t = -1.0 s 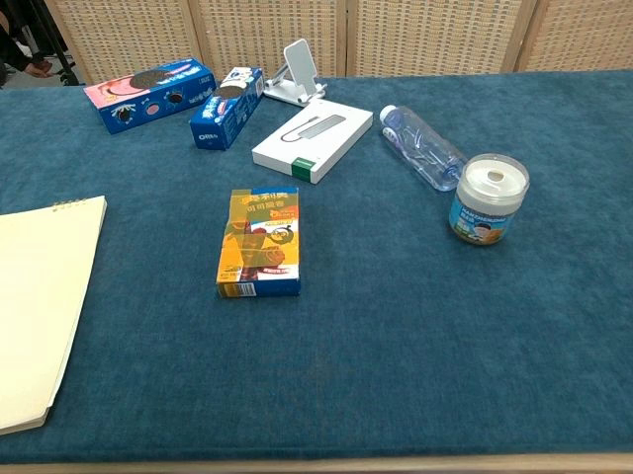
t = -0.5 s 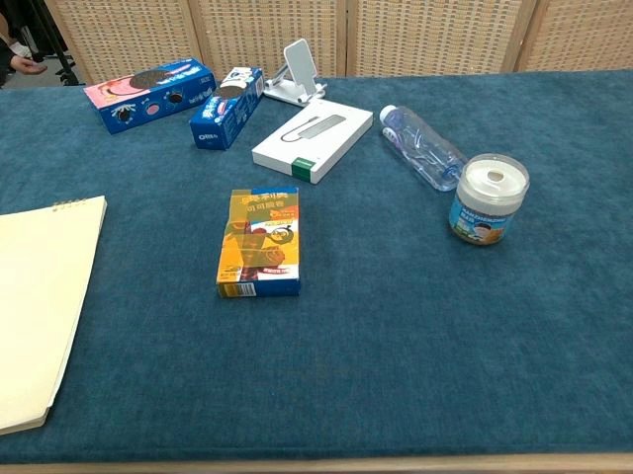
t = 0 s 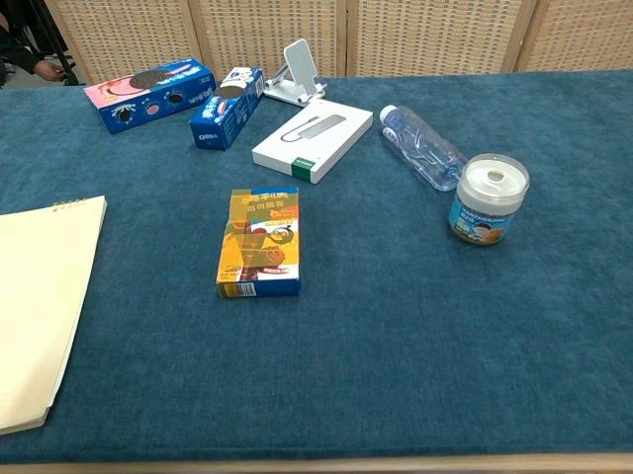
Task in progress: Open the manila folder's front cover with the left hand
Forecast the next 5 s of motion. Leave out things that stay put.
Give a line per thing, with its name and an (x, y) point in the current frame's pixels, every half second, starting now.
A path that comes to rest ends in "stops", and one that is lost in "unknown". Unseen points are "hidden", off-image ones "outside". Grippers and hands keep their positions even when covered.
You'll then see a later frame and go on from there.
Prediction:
cream spiral notebook: (42, 306) (42, 306) (42, 306) (42, 306) (42, 306) (42, 303) (43, 303) (43, 306) (44, 317) (46, 338) (45, 320)

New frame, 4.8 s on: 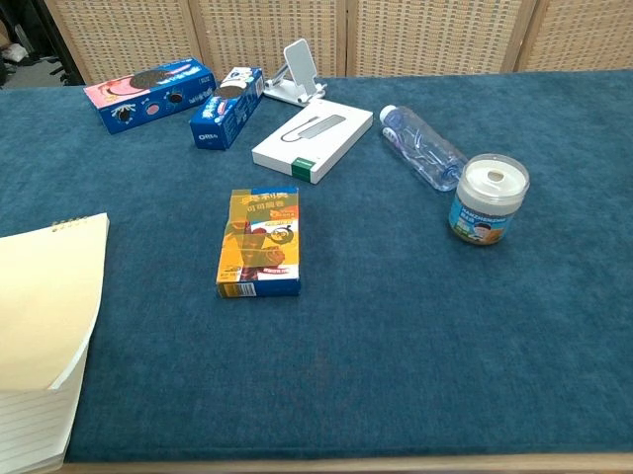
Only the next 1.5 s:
cream spiral notebook: (46, 338) (44, 299) (43, 258) (49, 271)

